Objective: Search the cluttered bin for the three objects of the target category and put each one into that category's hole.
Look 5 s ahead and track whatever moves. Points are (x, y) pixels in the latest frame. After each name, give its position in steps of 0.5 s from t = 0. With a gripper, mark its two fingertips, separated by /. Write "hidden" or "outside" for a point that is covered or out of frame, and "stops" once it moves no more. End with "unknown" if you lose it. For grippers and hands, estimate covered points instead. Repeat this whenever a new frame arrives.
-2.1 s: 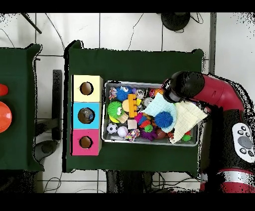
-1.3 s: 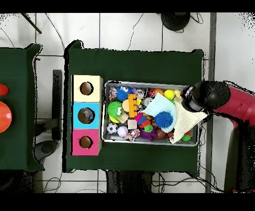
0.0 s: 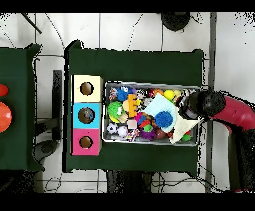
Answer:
light blue cloth: (161, 110) (161, 110) (160, 110) (160, 110) (158, 109) (157, 108) (151, 108) (146, 108) (140, 110) (132, 114) (128, 116)
blue spiky ball: (164, 119) (164, 119) (163, 120) (163, 120) (162, 120) (160, 120) (157, 121) (158, 121) (159, 121) hidden hidden
robot gripper: (183, 104)/(178, 113) (177, 104)/(172, 113) (170, 105)/(166, 114) (165, 104)/(161, 112) (161, 105)/(160, 109) (159, 106)/(158, 109) (151, 107)/(150, 110) (144, 108)/(142, 111) (138, 110)/(136, 113) (128, 114)/(127, 116) (125, 114)/(122, 120)

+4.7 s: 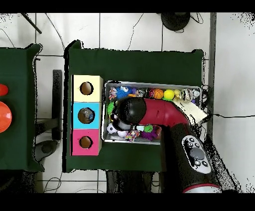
robot gripper: (124, 115)/(123, 118) (125, 113)/(122, 121) (130, 114)/(126, 123) (140, 113)/(135, 123) (156, 113)/(151, 123) (168, 113)/(163, 122) (175, 109)/(171, 118) (177, 104)/(173, 113) (177, 100)/(172, 109) (177, 98)/(173, 107) (183, 103)/(179, 112)

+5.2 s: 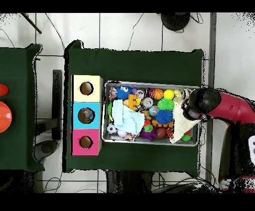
light blue cloth: (127, 118) (127, 118) (127, 118) (127, 118) (127, 118) (127, 118) (125, 117) (125, 117) (124, 117) (122, 117) (120, 117)
cream cloth: (186, 119) (186, 119) (186, 119) (184, 119) (183, 119) (181, 120) (175, 120) (164, 120) (153, 120) (146, 122) (137, 123)
blue spiky ball: (164, 117) (164, 117) (164, 117) (164, 117) (164, 117) (163, 117) (160, 116) (158, 116) hidden (162, 116) (162, 116)
robot gripper: (186, 105)/(182, 114) (194, 112)/(189, 121) (192, 118)/(188, 127) (188, 121)/(184, 128) (185, 123)/(183, 126) (183, 123)/(181, 126) (172, 121)/(170, 124) (158, 119)/(156, 122) (145, 121)/(143, 124) (139, 123)/(138, 127) (131, 124)/(130, 127)

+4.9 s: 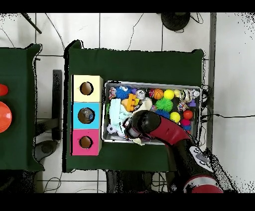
cream cloth: (138, 122) (128, 126) (124, 127) (125, 128) (127, 128) (128, 128) (130, 128) stops
robot gripper: (133, 124)/(131, 127) (119, 124)/(118, 127) (115, 124)/(114, 127) (119, 124)/(114, 132) (122, 126)/(118, 135) (128, 126)/(123, 134) (138, 127)/(134, 135) (147, 125)/(143, 134) (150, 121)/(146, 129) (152, 113)/(147, 122) (155, 106)/(151, 115)

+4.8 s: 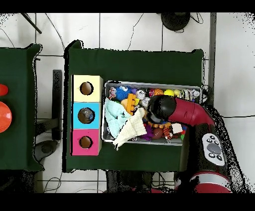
robot gripper: (153, 109)/(149, 118) (158, 102)/(154, 111) (165, 100)/(161, 109) (173, 97)/(169, 106) (177, 94)/(174, 103) (179, 92)/(177, 101) (180, 91)/(178, 101) (182, 91)/(180, 100) (183, 88)/(181, 97) (185, 83)/(183, 92) (184, 78)/(182, 87)

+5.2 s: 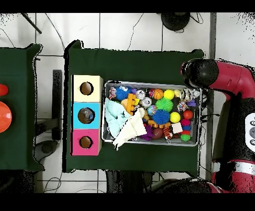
crushed silver can: (186, 95) (186, 95) (186, 95) (186, 95) (185, 96) hidden hidden hidden (178, 103) stops
robot gripper: (182, 77)/(180, 86) (181, 77)/(179, 86) (188, 82)/(186, 91) (189, 86)/(186, 95) (184, 90)/(181, 99) (179, 94)/(177, 103) (177, 97)/(174, 106) (176, 98)/(173, 107) (175, 98)/(173, 107) (176, 96)/(174, 105) (179, 91)/(177, 100)

